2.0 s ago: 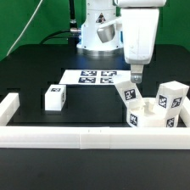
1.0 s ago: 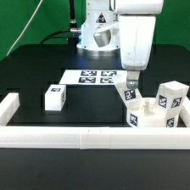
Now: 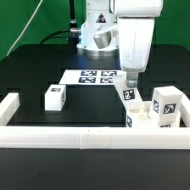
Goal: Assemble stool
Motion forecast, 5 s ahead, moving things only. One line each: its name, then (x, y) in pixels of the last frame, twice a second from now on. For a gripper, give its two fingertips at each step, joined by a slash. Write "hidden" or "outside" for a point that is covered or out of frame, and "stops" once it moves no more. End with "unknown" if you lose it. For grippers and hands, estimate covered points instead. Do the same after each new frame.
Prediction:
white stool leg: (129, 94) (131, 93) (134, 94) (140, 94) (145, 94) (147, 94) (150, 95) (153, 96) (151, 96) stops
white stool leg: (166, 105) (162, 107) (161, 107) (162, 108) (168, 108) stops
round white stool seat: (153, 118) (153, 121) (153, 121) (155, 121) (161, 121) stops
gripper: (131, 85)/(131, 80) (130, 85)/(137, 80) (129, 86)/(144, 82) (132, 85)/(151, 84) (135, 85)/(154, 85) (138, 85)/(154, 86) (142, 84)/(152, 88) (148, 83)/(151, 88) (149, 76)/(156, 84) (147, 71)/(166, 77) (143, 73)/(175, 73)

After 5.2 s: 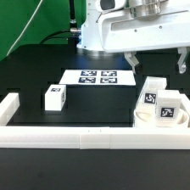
white stool leg: (151, 96) (151, 96) (151, 96) (151, 96) (151, 96) (152, 96) (152, 96) (150, 97) (148, 97) (147, 96) (147, 94)
white stool leg: (168, 108) (168, 108) (168, 108) (168, 108) (168, 108) (167, 108) (165, 108) (163, 108) (162, 108) (159, 107) (154, 106)
gripper: (141, 74)/(175, 73) (142, 75)/(178, 71) (140, 79)/(172, 72) (147, 84)/(167, 75) (145, 88)/(156, 78) (142, 89)/(150, 81) (141, 88)/(151, 82) (139, 86)/(156, 84) (138, 85)/(157, 85) (142, 83)/(158, 85) (150, 81)/(161, 86)

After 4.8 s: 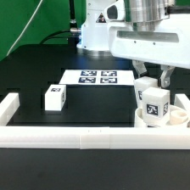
white stool leg: (147, 95) (148, 94) (151, 93) stops
white stool leg: (156, 106) (152, 105) (149, 104) stops
gripper: (147, 82)/(160, 85) (154, 80)/(160, 86) (157, 78)/(163, 88) (154, 72)/(170, 81) (152, 68)/(183, 71) (151, 70)/(187, 68) (152, 74)/(185, 66) (161, 73)/(184, 64) (163, 77)/(172, 67) (164, 79)/(160, 68) (163, 84)/(154, 73)

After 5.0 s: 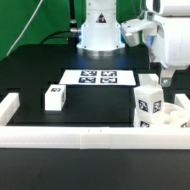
white stool leg: (151, 93) (151, 93) (151, 93) (152, 92) (155, 92) (158, 92) (163, 93) stops
white stool leg: (149, 104) (149, 104) (149, 104) (148, 103) (148, 103) (146, 103) (142, 101) stops
gripper: (163, 84)/(154, 73) (161, 88)/(153, 76) (156, 87)/(153, 80) (152, 86)/(157, 81) (150, 85)/(162, 82) (151, 84)/(168, 83) (155, 84)/(174, 84) (139, 73)/(173, 72) (124, 68)/(160, 67) (91, 72)/(125, 72) (78, 75)/(112, 74)

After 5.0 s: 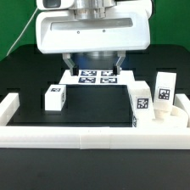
white stool leg: (56, 97) (56, 97) (56, 97) (56, 97) (56, 97) (56, 97) (56, 97) (57, 97) (61, 97) (67, 92) (78, 81)
gripper: (78, 75)/(112, 74) (44, 94)/(75, 93) (39, 95)/(70, 94) (38, 95)/(69, 94) (40, 98)/(70, 95) (40, 97)/(70, 96) (45, 95)/(74, 95) (46, 94)/(74, 93) (49, 96)/(72, 96) (55, 96)/(70, 95) (74, 79)/(89, 79)

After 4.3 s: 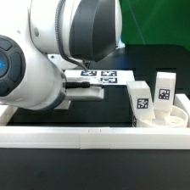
white stool leg: (62, 97) (73, 86) (85, 75) (94, 67) (101, 64) (116, 55) (136, 50) (161, 52) (177, 59) (179, 73) (180, 84)
gripper: (53, 96)/(68, 96) (68, 87)/(83, 87) (73, 81)/(89, 81) (86, 61)/(103, 60) (91, 55)/(109, 54) (96, 51)/(116, 50) (144, 34)/(165, 33) (152, 35)/(173, 33) (164, 45)/(185, 43) (172, 62)/outside (168, 66)/(188, 65)

